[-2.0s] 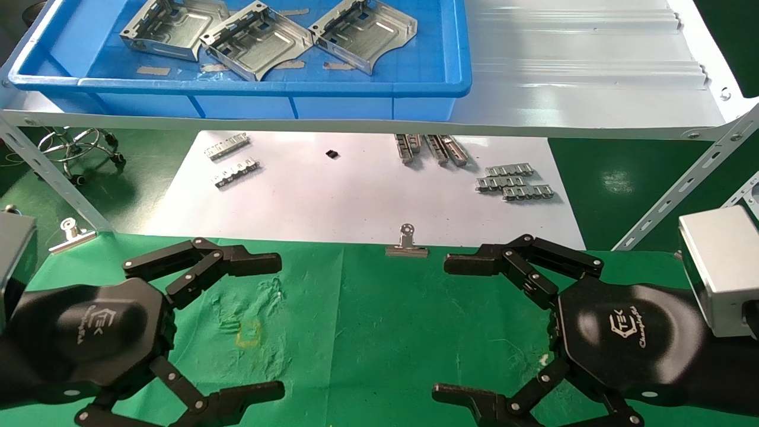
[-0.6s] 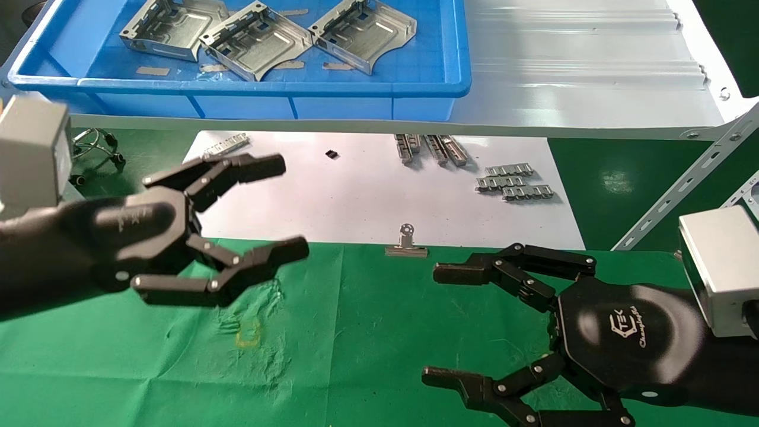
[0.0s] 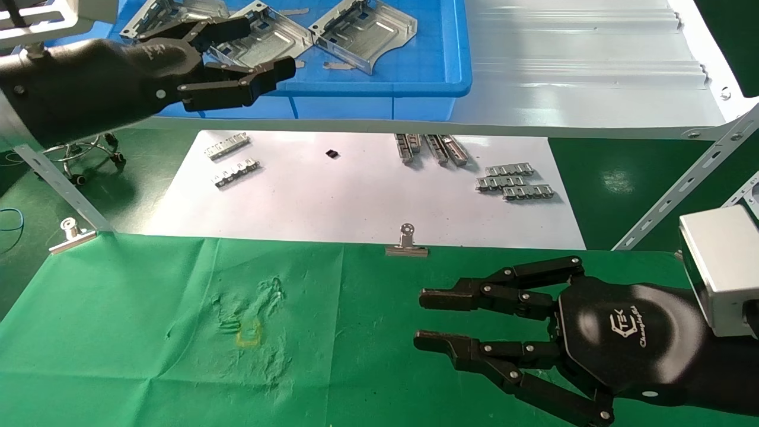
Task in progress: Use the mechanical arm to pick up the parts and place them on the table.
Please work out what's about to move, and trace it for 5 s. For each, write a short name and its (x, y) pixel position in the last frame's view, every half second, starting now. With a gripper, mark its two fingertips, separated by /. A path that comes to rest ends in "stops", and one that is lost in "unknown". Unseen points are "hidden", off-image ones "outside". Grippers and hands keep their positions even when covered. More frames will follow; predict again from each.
silver stamped metal bracket: (257, 42) (257, 42) (262, 42) (264, 42) (264, 42) (264, 42) (264, 42) (263, 41) (260, 32) (254, 13) (247, 74)
robot's left gripper: (275, 81)/(240, 41) (248, 33)/outside (228, 25)/outside (229, 20)/outside (240, 34)/(203, 8) (250, 46)/(210, 17) (251, 45)/(220, 22) (244, 39)/(230, 29) (237, 32)/(231, 28) (227, 4)/outside outside
robot's right gripper: (386, 353)/(391, 304) (385, 333)/(386, 321) stops

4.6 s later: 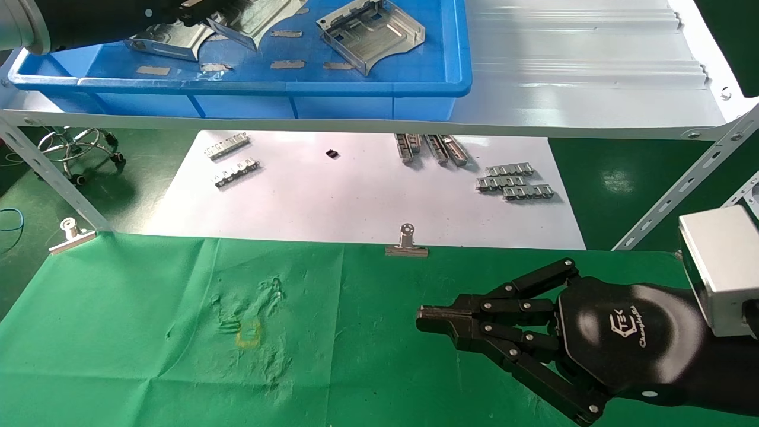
silver stamped metal bracket: (253, 9) (246, 90) (239, 170) (229, 268) (221, 366) (240, 353) (244, 347) stops
robot's left gripper: outside (235, 11)/(230, 4) (221, 101)/(219, 90) (221, 275)/(222, 265) (223, 332)/(224, 324) (240, 336)/(242, 328) (240, 326)/(242, 318) (237, 326)/(240, 314) (248, 338)/(251, 305) (269, 343)/(270, 288) (277, 346)/(275, 277)
robot's right gripper: (385, 330)/(386, 324) (385, 330)/(386, 324) (385, 330)/(386, 324) (385, 330)/(386, 324) (385, 330)/(386, 324) (385, 330)/(386, 324) (385, 330)/(386, 325) (385, 330)/(386, 325) (385, 331)/(386, 325) (385, 334)/(386, 321) (386, 354)/(391, 304)

